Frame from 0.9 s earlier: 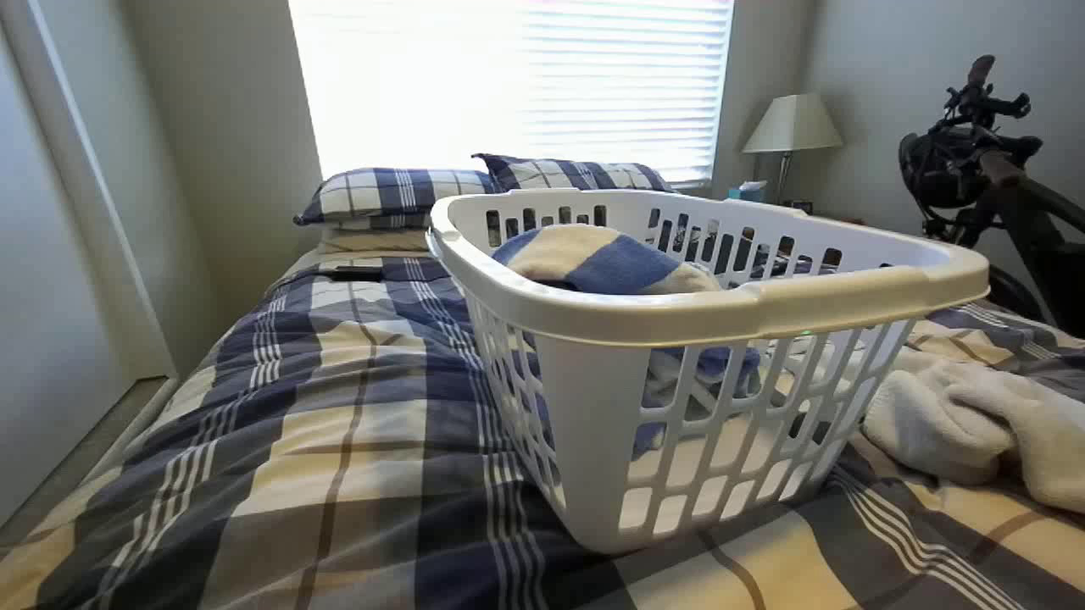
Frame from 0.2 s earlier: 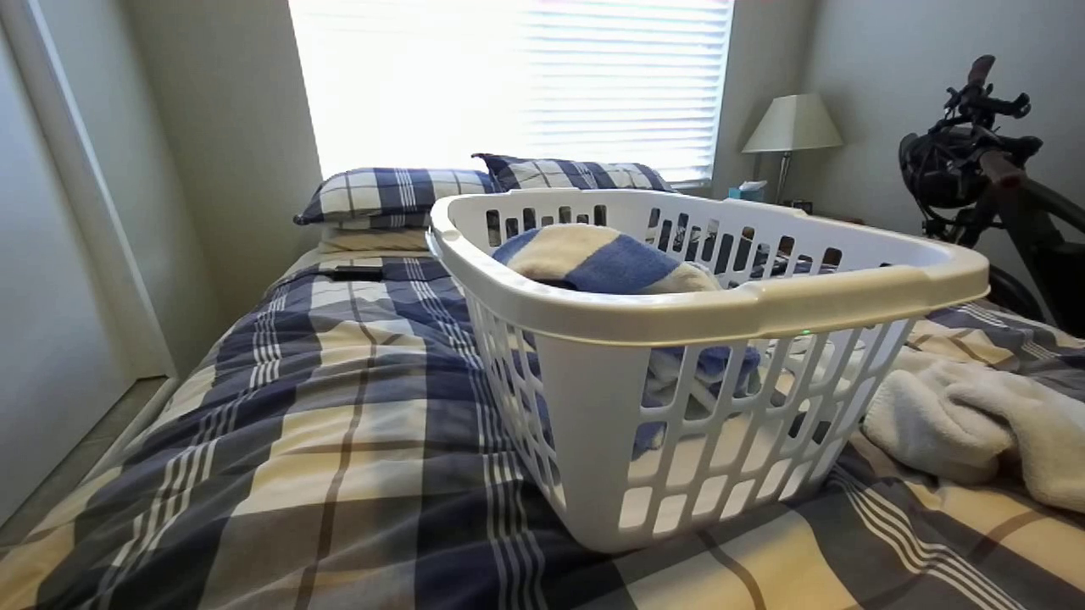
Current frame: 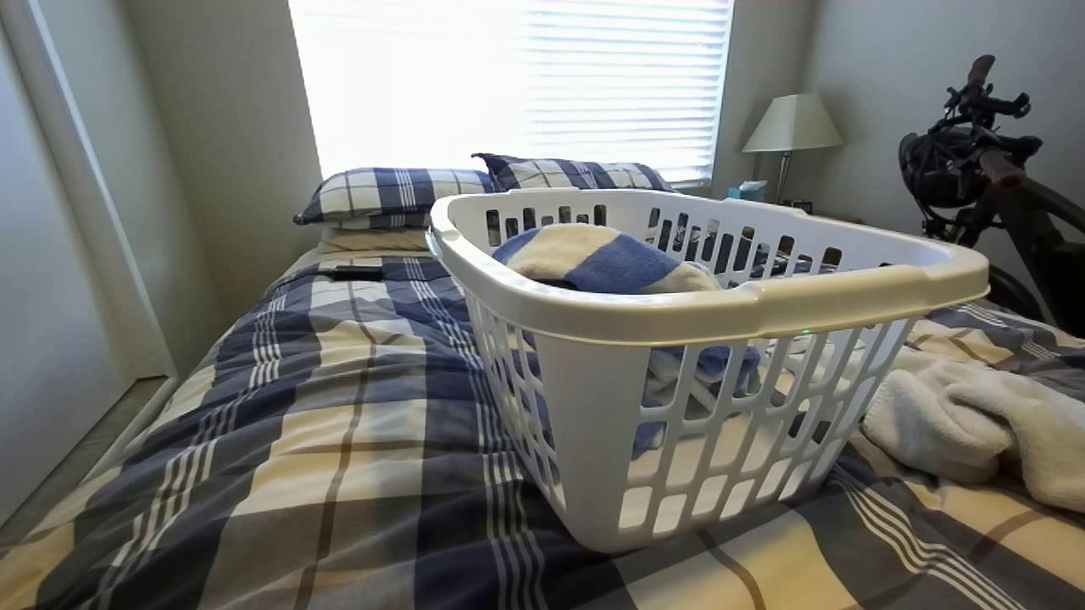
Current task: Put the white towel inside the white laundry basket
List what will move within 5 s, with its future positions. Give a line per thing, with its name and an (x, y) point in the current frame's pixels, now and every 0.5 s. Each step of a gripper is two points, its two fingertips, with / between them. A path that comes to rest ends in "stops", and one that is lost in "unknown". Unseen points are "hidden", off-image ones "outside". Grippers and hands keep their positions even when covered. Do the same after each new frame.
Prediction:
gripper: outside outside outside outside/(1063, 213) outside/(1020, 297) outside/(1057, 361) outside/(1072, 358) outside/(1071, 359) outside/(1070, 358) outside/(985, 374) (992, 431)/(902, 416)

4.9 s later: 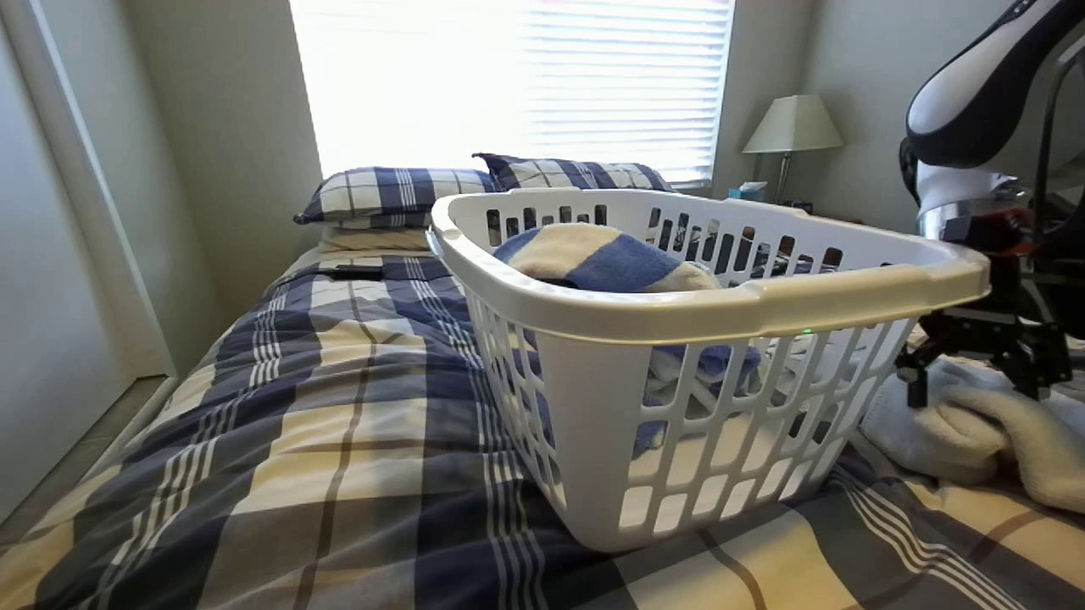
white towel with dark stripes: (982, 424) (981, 430) (979, 432) (974, 406) (973, 371) (966, 317) (911, 241) (813, 148) (681, 97) (659, 165) (742, 259)
gripper: (1026, 423)/(925, 409) (945, 447)/(893, 438) (919, 428)/(905, 425) (900, 349)/(888, 346) (915, 302)/(903, 298) (951, 205)/(940, 202) (887, 108)/(878, 106) outside outside outside (757, 80)/(701, 64)

